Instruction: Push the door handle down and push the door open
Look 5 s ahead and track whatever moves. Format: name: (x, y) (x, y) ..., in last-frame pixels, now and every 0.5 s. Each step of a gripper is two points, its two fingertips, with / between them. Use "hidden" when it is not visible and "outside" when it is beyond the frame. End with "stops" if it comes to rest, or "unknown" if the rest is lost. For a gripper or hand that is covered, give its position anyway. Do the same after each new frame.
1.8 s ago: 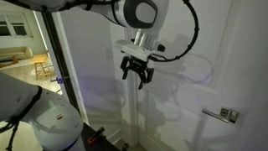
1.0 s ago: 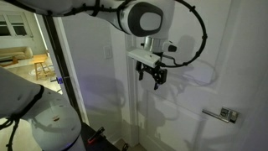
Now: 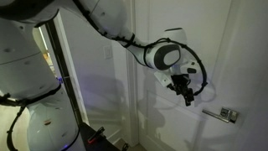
gripper: (189, 105)/(179, 95) (203, 112)/(194, 101) (213, 117)/(205, 105) (216, 123)/(209, 110) (218, 128)/(214, 118) (216, 126)/(215, 124) (215, 127)/(215, 127) (218, 131)/(218, 131) (220, 131)/(220, 131) (221, 131)/(221, 131) (213, 132)/(213, 132)

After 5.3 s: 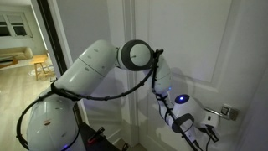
silver lever door handle: (221, 113) (221, 112) (223, 109) (224, 106) (225, 104) (227, 101) stops
gripper: (216, 139)/(216, 139) (226, 141)/(226, 141) (219, 132)/(219, 132) (217, 125)/(217, 125) (215, 119)/(215, 119) (213, 110)/(213, 110) (213, 109)/(213, 109) (208, 102)/(208, 102) (199, 94)/(199, 94) (192, 88)/(192, 87) (191, 87)/(185, 81)

